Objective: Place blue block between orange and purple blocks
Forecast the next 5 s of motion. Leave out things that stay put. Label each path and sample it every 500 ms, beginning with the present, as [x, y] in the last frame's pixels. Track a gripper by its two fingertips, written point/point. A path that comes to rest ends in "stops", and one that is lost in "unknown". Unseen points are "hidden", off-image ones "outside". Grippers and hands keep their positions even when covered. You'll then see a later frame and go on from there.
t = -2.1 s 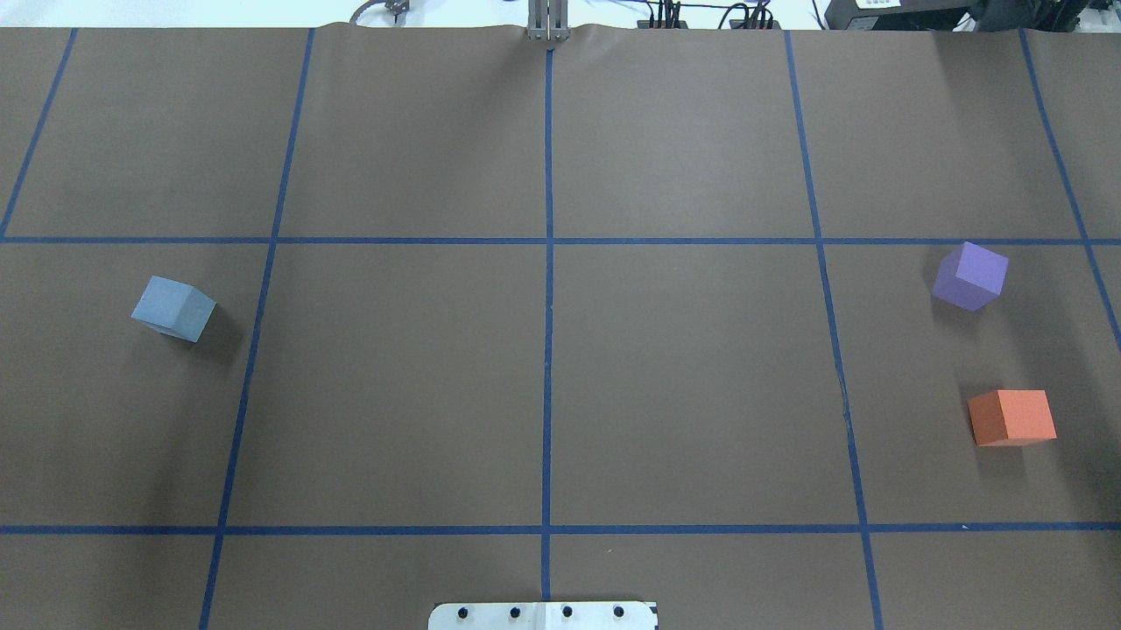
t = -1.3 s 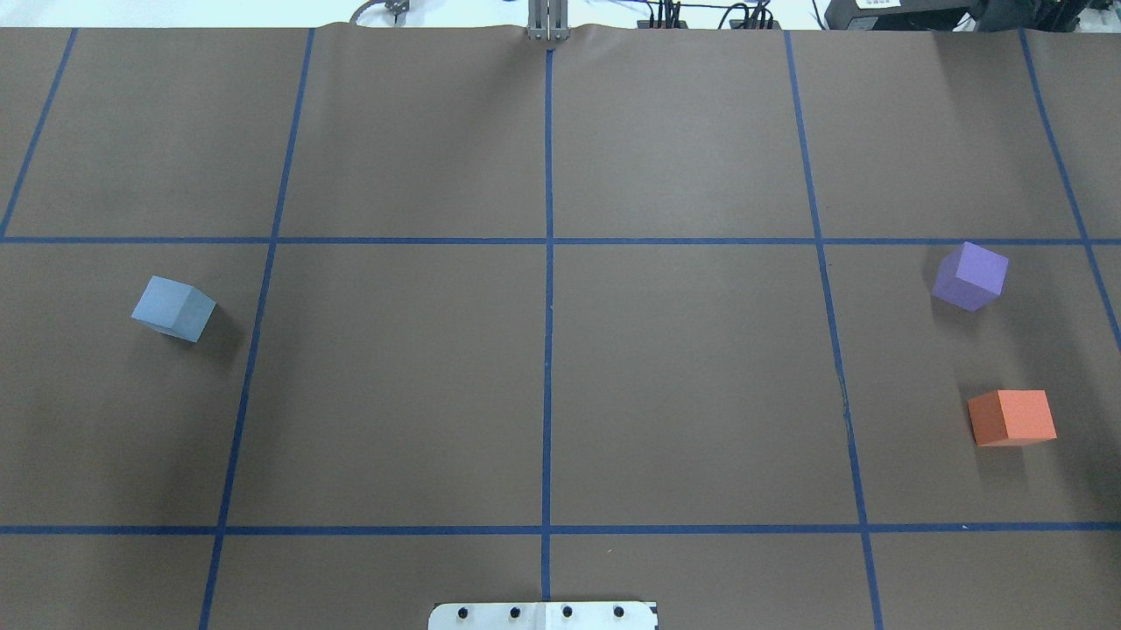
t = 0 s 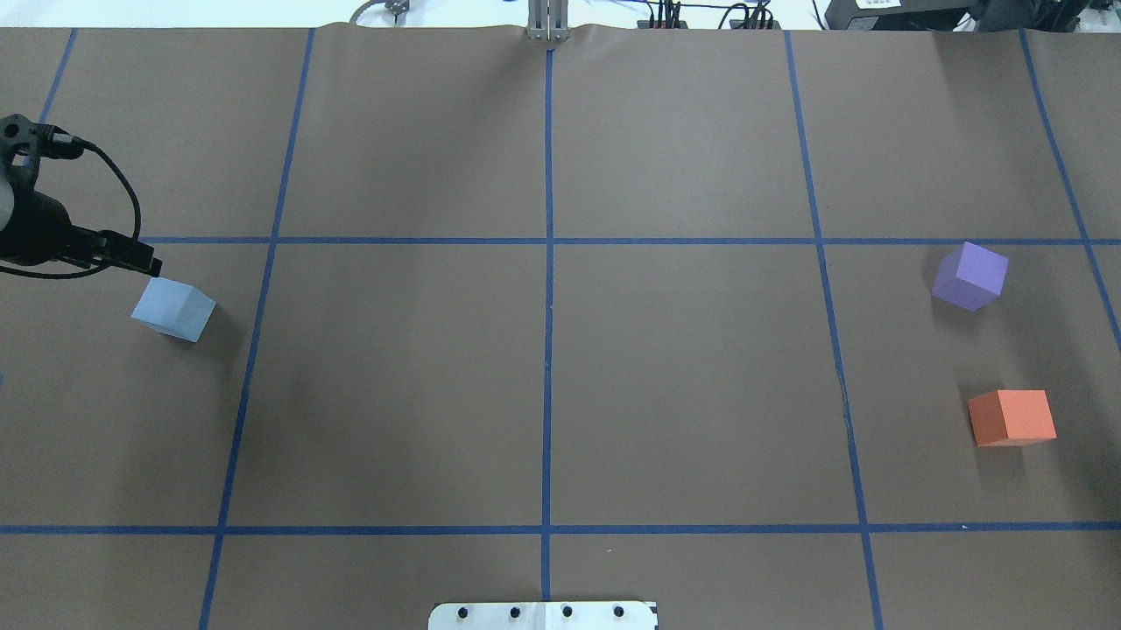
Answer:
light blue block: [173, 308] [173, 308] [173, 308] [164, 305] [222, 291] [321, 269] [511, 284] [565, 289] [553, 292] [540, 294] [540, 294]
robot's left gripper: [91, 258]/[155, 267] [127, 285]/[189, 297] [145, 292]/[204, 304] [169, 296]/[205, 303] [154, 264]/[195, 267] [300, 255]/[340, 249] [507, 274]/[545, 267] [547, 279]/[583, 272] [536, 282]/[572, 278] [520, 279]/[560, 278] [480, 236]/[546, 227]
robot's right gripper: outside outside outside outside outside outside outside outside [1097, 149]/outside [1005, 133]/[1076, 153] [905, 135]/[978, 157]

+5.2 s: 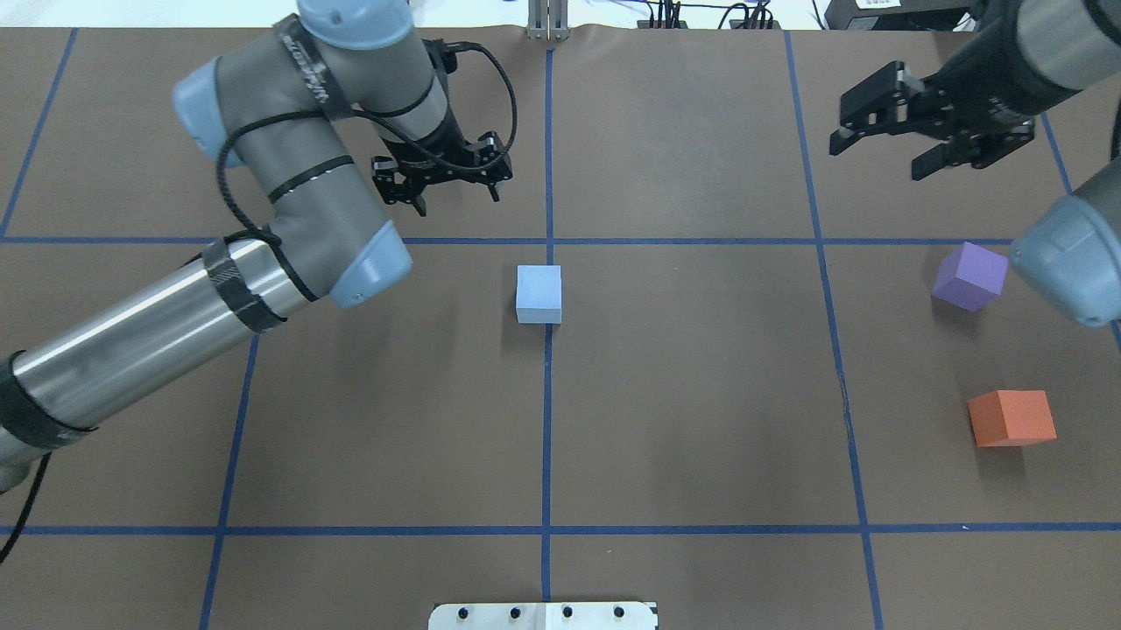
light blue block: [540, 294] [540, 294] [540, 294] [540, 294] [540, 294] [571, 289] [634, 280] [697, 270] [796, 261] [948, 253] [1014, 266]
robot's left gripper: [424, 210]/[490, 198] [212, 181]/[279, 181] [39, 144]/[108, 159] [1, 137]/[70, 155] outside/[69, 155] [2, 141]/[71, 158] [2, 142]/[71, 159] [1, 140]/[70, 157] outside/[33, 172] outside/[3, 176] outside/[1, 174]
robot's right gripper: [821, 155]/[895, 177] [584, 227]/[663, 243] [488, 268]/[561, 274] [494, 283]/[561, 281] [508, 290]/[573, 286] [502, 297]/[565, 293] [506, 291]/[546, 291] [573, 272]/[621, 271] [781, 241]/[829, 234] [929, 234]/[973, 226] [983, 265]/[1021, 260]

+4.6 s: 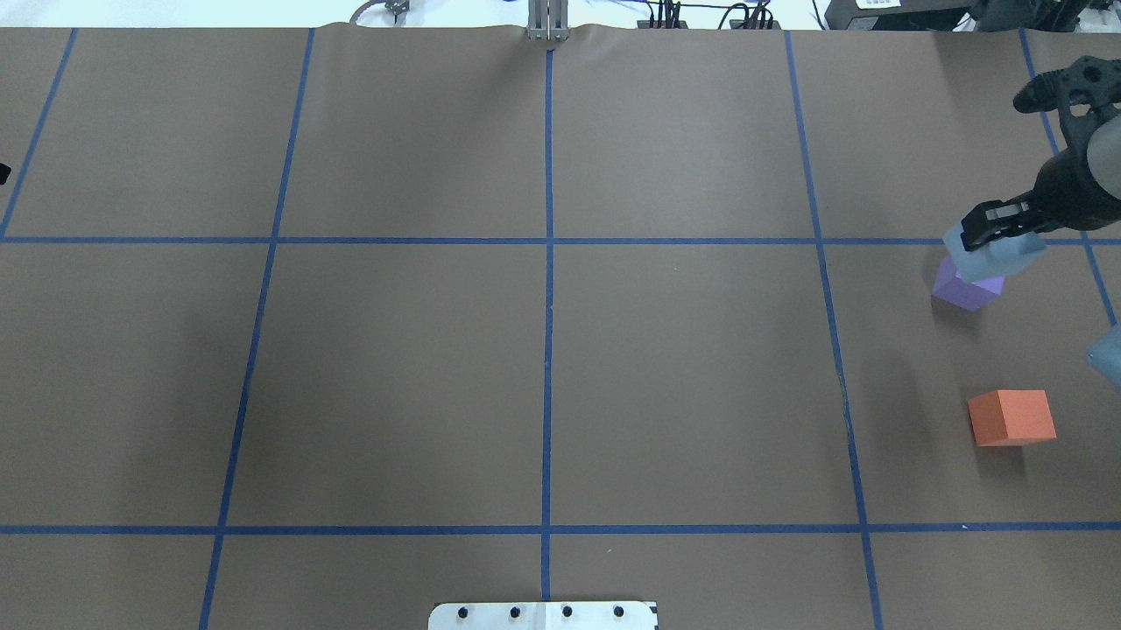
light blue block: [993, 250] [1017, 271] [1014, 279] [1007, 305] [1000, 330] [995, 339] [988, 345] stops
robot's left gripper: outside/[4, 176] outside outside/[0, 168] outside/[2, 165] outside/[3, 164] outside/[3, 163] outside/[3, 163] outside/[3, 163] outside/[3, 162] outside/[1, 164] outside
robot's right gripper: [957, 246]/[1000, 238] [982, 268]/[1020, 263] [980, 276]/[1017, 273] [977, 305]/[1014, 302] [968, 327]/[1004, 323] [962, 339]/[997, 334] [955, 344]/[991, 339] [955, 344]/[993, 339] [944, 334]/[1007, 325] [1008, 287]/[1075, 276] outside

